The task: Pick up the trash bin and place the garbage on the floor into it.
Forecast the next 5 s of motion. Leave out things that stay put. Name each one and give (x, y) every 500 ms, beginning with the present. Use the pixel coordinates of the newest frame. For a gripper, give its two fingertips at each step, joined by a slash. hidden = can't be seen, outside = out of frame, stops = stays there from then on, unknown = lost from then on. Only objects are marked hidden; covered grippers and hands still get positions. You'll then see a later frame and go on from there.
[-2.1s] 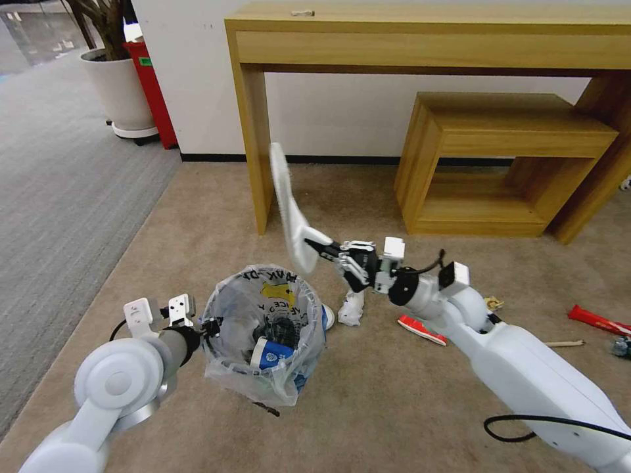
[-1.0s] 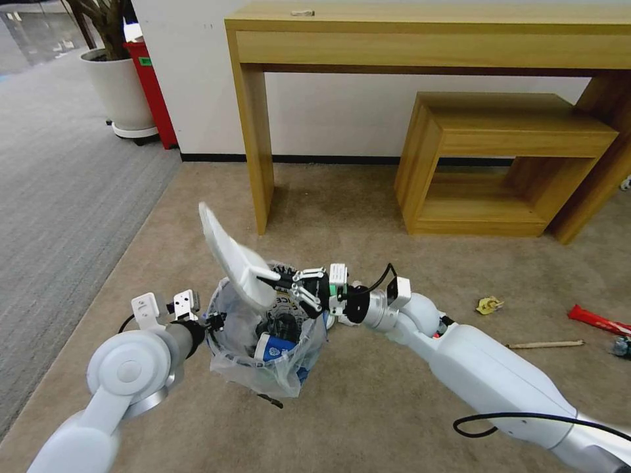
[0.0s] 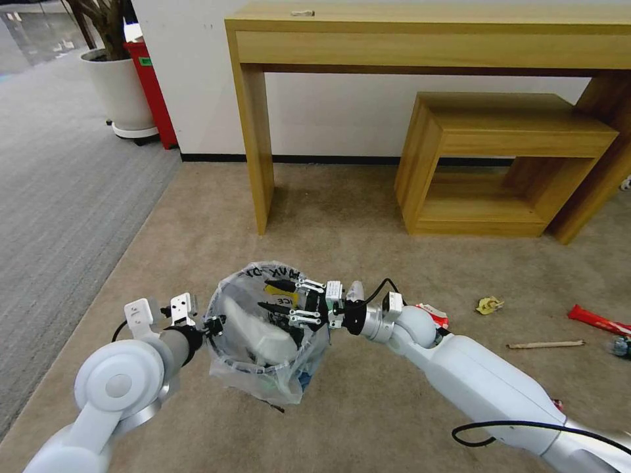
trash bin with plastic liner: (268, 331) (254, 330) (237, 329) (217, 328) (197, 326) (193, 326) stops
white slipper: (258, 334) (244, 335) (227, 336) (208, 335) (188, 335) (184, 335) stops
white slipper: (301, 310) (301, 310) (301, 311) (300, 312) (300, 313) (301, 345) (301, 371) stops
crumpled white plastic bag: (352, 305) (352, 305) (352, 305) (352, 306) (352, 307) (357, 339) (360, 366) stops
robot's left gripper: (225, 319)/(225, 319) (220, 321)/(221, 321) (179, 318)/(179, 318) (149, 320)/(149, 320) (147, 322)/(148, 321) stops
robot's right gripper: (269, 284)/(263, 306) (284, 258)/(270, 303) (377, 200)/(346, 225) (469, 218)/(426, 229) (465, 229)/(423, 241) (461, 228)/(420, 241) (445, 235)/(405, 249) (382, 291)/(353, 311) (350, 325)/(327, 347) (330, 336)/(308, 359) (318, 341)/(297, 364)

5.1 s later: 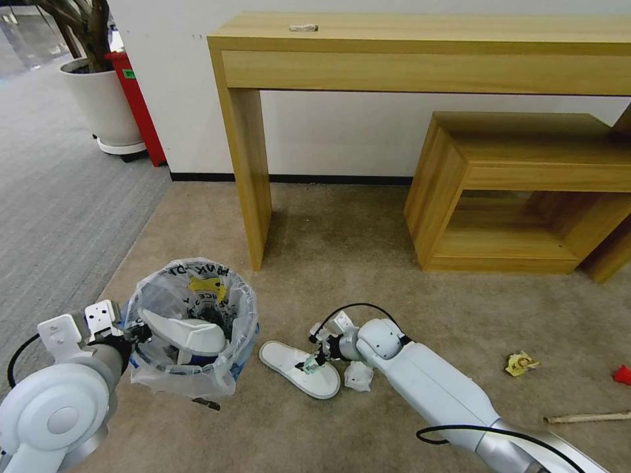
trash bin with plastic liner: (192, 326) (194, 326) (195, 327) (196, 327) (197, 327) (198, 328) (204, 331) (222, 338) (246, 343) (255, 343) (253, 340)
white slipper: (183, 333) (185, 333) (187, 333) (188, 334) (189, 334) (190, 334) (196, 337) (214, 342) (239, 345) (248, 344) (246, 343)
white slipper: (301, 371) (301, 371) (301, 370) (302, 369) (303, 366) (312, 341) (333, 274) (319, 234) (261, 235) (220, 266) (229, 294)
robot's left gripper: (144, 322)/(144, 321) (147, 322)/(147, 321) (147, 323)/(147, 323) (148, 322)/(148, 322) (150, 322)/(150, 322) (150, 322)/(150, 322) (157, 323)/(157, 323) (173, 326)/(173, 326) (209, 329)/(209, 329) (214, 324)/(214, 323) (213, 320)/(213, 320)
robot's right gripper: (317, 342)/(297, 366) (315, 358)/(303, 374) (322, 360)/(310, 375) (316, 364)/(309, 372) (316, 366)/(315, 368) (315, 350)/(315, 350) (355, 284)/(355, 284) (343, 249)/(343, 249) (286, 254)/(286, 254) (238, 285)/(238, 286) (254, 293)/(254, 293)

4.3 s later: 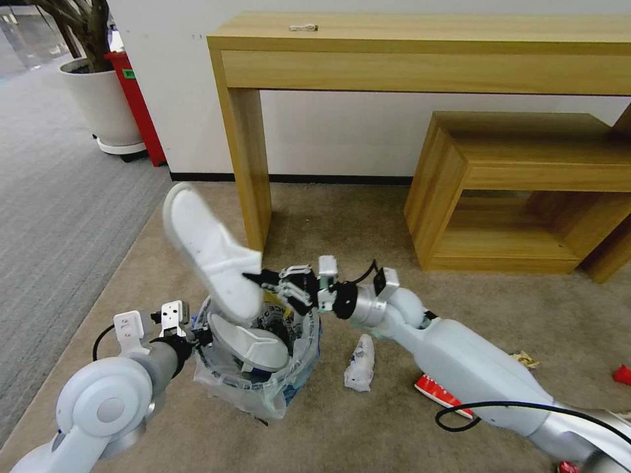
trash bin with plastic liner: (255, 344) (254, 341) (252, 339) (246, 335) (229, 332) (212, 329) stops
white slipper: (216, 255) (225, 283) (234, 311) (234, 326) (217, 322) (201, 319) stops
robot's left gripper: (215, 325)/(215, 325) (213, 321)/(213, 321) (212, 320)/(212, 320) (207, 319)/(207, 319) (181, 316)/(182, 316) (168, 316)/(169, 316) stops
robot's right gripper: (251, 272)/(250, 273) (245, 292)/(245, 292) (260, 286)/(258, 294) (269, 270)/(261, 306) (338, 234)/(309, 255) (388, 302)/(353, 306) (382, 338)/(347, 341) (370, 346)/(336, 348) (366, 346)/(333, 348) (374, 351)/(341, 353) (371, 353)/(340, 356)

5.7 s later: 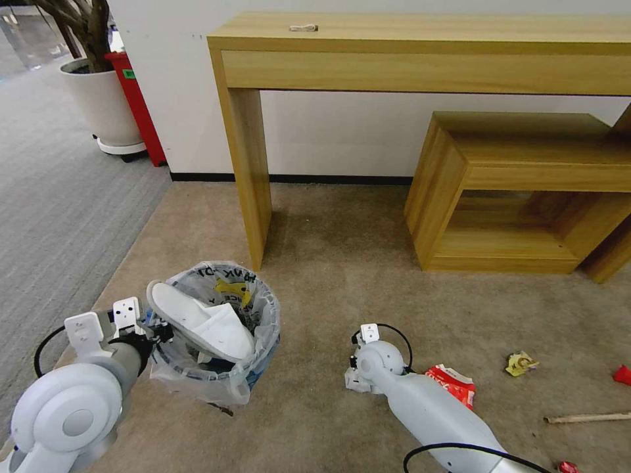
trash bin with plastic liner: (214, 331) (217, 334) (225, 341) (235, 349) (242, 347) (248, 346) (249, 345) (249, 345) (247, 346) (244, 350) (248, 348)
white slipper: (202, 322) (205, 324) (214, 331) (226, 338) (231, 335) (236, 333) stops
crumpled white plastic bag: (361, 366) (359, 325) (331, 243) (283, 233) (271, 260) (261, 283) (264, 285) (270, 285) (275, 296) (280, 313) (282, 312)
robot's left gripper: (169, 318)/(169, 318) (170, 320)/(171, 320) (179, 325)/(180, 325) (194, 331)/(194, 331) (205, 324)/(205, 324) stops
robot's right gripper: (366, 359)/(359, 360) (365, 328)/(365, 328) (332, 233)/(332, 233) (282, 227)/(281, 228) (257, 272)/(257, 272) (262, 279)/(260, 285) (269, 273)/(260, 300) (275, 271)/(263, 313) (278, 287)/(270, 332) (274, 300)/(270, 348) (274, 287)/(270, 336)

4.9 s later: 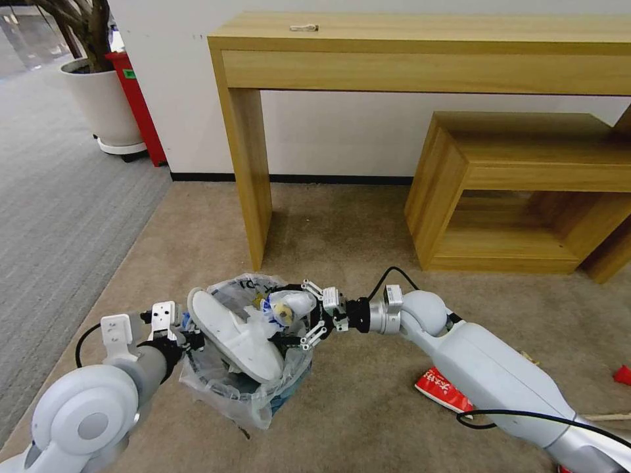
trash bin with plastic liner: (247, 348) (251, 350) (254, 351) (255, 351) (257, 352) (258, 357) (252, 365) (245, 365) stops
white slipper: (236, 335) (239, 337) (242, 338) (241, 338) (240, 338) (236, 342) (230, 349) stops
crumpled white plastic bag: (282, 311) (284, 314) (287, 331) (289, 356) (288, 357) (288, 355) (282, 356) (276, 358) stops
robot's left gripper: (207, 325)/(207, 325) (209, 326)/(209, 326) (213, 329)/(213, 329) (214, 329)/(214, 329) (215, 331)/(215, 331) (213, 339)/(213, 339) (213, 352)/(214, 352) (198, 346)/(198, 345) stops
robot's right gripper: (275, 291)/(271, 339) (271, 271)/(265, 319) (265, 251)/(256, 297) (270, 242)/(259, 285) (275, 233)/(263, 274) (297, 215)/(280, 253) (349, 225)/(324, 258) (453, 204)/(411, 221) (479, 232)/(435, 245) (472, 236)/(428, 251) (468, 238)/(425, 254)

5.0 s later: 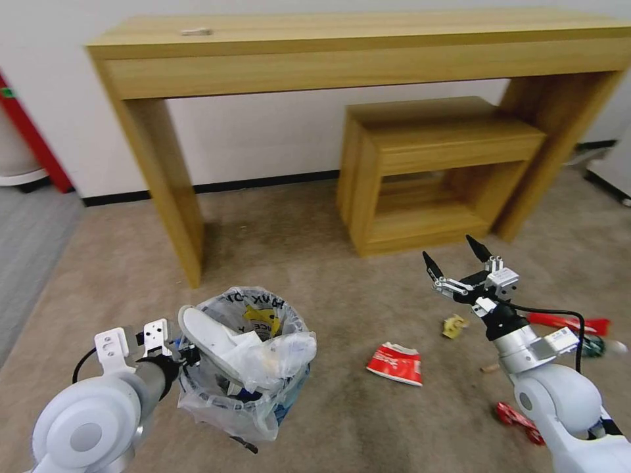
trash bin with plastic liner: (246, 361) (246, 361) (241, 357) (236, 352) (215, 341) (195, 337) (193, 337) (200, 339) stops
white slipper: (227, 348) (227, 348) (223, 344) (219, 340) (197, 331) (175, 327) (171, 328) (178, 330) stops
crumpled white plastic bag: (275, 359) (274, 359) (271, 354) (266, 349) (246, 335) (227, 328) (224, 326) (230, 329) stops
robot's left gripper: (200, 345)/(200, 345) (199, 345)/(199, 345) (198, 342)/(198, 342) (191, 339)/(191, 339) (171, 334)/(171, 334) (149, 332)/(149, 332) (145, 334)/(145, 334) (153, 335)/(153, 334) stops
robot's right gripper: (468, 238)/(425, 254) (465, 239)/(423, 255) (461, 240)/(419, 257) (413, 265)/(378, 285) (385, 277)/(353, 299) (368, 293)/(341, 316) (352, 309)/(334, 339) (351, 320)/(334, 351) (345, 323)/(329, 353) (335, 325)/(322, 357) (324, 323)/(312, 355)

